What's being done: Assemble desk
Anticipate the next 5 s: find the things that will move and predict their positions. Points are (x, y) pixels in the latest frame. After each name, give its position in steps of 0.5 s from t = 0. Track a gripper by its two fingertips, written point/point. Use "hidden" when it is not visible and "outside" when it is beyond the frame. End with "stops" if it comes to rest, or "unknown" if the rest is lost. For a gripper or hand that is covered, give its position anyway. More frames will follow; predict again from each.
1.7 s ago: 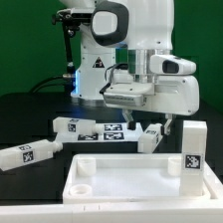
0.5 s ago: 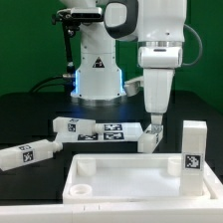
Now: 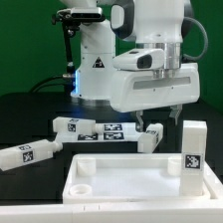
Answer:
gripper: (145, 131)/(169, 126) (145, 129)/(174, 126) (138, 129)/(171, 129) (127, 130)/(159, 131) (129, 128)/(160, 130) (127, 130)/(159, 128) (129, 132)/(159, 134) (136, 131)/(166, 133) (137, 131)/(167, 134) (137, 132)/(165, 137) (137, 136)/(163, 142)

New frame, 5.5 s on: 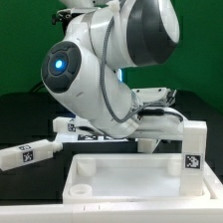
white desk leg: (151, 138) (151, 138) (146, 126) (142, 114) (135, 110) (126, 112) (115, 114) (100, 114) (80, 135) (71, 138) (76, 142)
gripper: (136, 139)/(164, 140) (135, 139)/(163, 142) (141, 140)/(156, 142) (138, 128)/(150, 129) (132, 111)/(146, 110) (113, 94)/(129, 91) (103, 98)/(120, 95) (88, 88)/(107, 86) (71, 110)/(92, 110) (61, 115)/(82, 115) (66, 118)/(87, 118)

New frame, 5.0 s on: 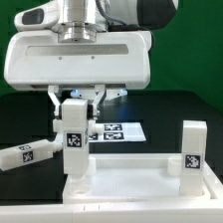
white desk leg: (76, 142) (79, 147) (80, 155) (79, 156) (79, 156) (79, 156) (79, 156) (81, 157) (83, 158) stops
white desk top: (136, 178) (136, 178) (134, 178) (130, 178) (128, 177) (128, 177) (129, 177) (131, 177) (134, 177) stops
white desk leg: (193, 159) (193, 159) (192, 158) (187, 156) (185, 155) (185, 155) (187, 155) (190, 154) (194, 154) stops
gripper: (66, 118)/(87, 118) (69, 124)/(89, 124) (70, 131)/(90, 131) (68, 133)/(88, 134) (59, 130)/(105, 127) (56, 136)/(102, 131) (69, 134)/(88, 133) (74, 134)/(80, 137) (79, 132)/(80, 139) (65, 134)/(95, 136) (67, 138)/(113, 133)

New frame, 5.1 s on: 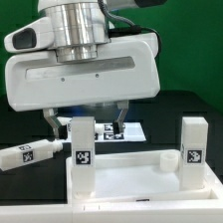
gripper: (67, 138)/(113, 134) (74, 136)/(94, 136) (85, 136)/(90, 140) (85, 136)/(90, 142) (69, 134)/(104, 135) (56, 139)/(103, 131) (69, 137)/(90, 134) (72, 135)/(86, 138) (73, 134)/(80, 139) (73, 132)/(85, 142) (62, 134)/(101, 136)

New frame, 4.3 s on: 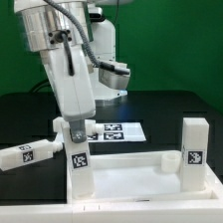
white desk leg: (79, 160) (80, 160) (82, 160) (83, 161) (84, 161) stops
gripper: (76, 134)/(79, 140) (66, 133)/(101, 136) (56, 137)/(104, 132) (67, 137)/(92, 135) (70, 135)/(84, 139) (73, 134)/(79, 140) (89, 134)/(81, 141) (79, 132)/(91, 145) (65, 135)/(102, 142) (76, 137)/(89, 141) (84, 135)/(80, 142)

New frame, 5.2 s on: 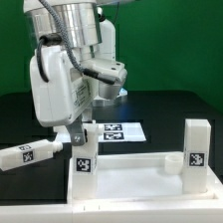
gripper: (85, 135)/(80, 142) (86, 133)/(84, 144) (83, 131)/(104, 142) (63, 137)/(106, 140) (73, 138)/(92, 140) (80, 136)/(85, 142) (86, 136)/(82, 142) (88, 135)/(80, 142) (110, 111)/(100, 122) (115, 114)/(110, 126) (132, 123)/(130, 135)

